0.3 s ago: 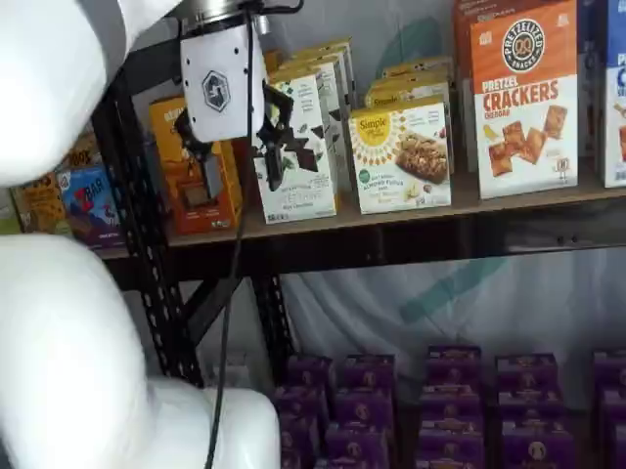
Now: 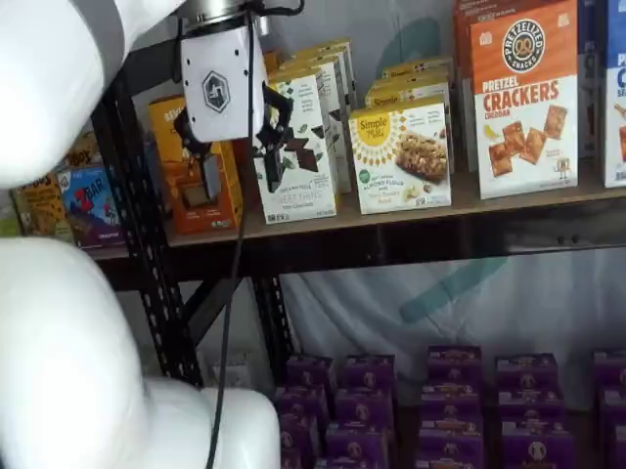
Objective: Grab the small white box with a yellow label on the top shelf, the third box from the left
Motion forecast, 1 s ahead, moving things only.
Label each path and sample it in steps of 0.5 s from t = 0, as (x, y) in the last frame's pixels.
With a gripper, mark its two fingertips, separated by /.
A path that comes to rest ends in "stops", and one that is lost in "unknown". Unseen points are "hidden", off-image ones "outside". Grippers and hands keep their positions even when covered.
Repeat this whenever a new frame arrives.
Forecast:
gripper: (215, 192)/(271, 188) (236, 195)/(291, 185) (273, 182)/(326, 169)

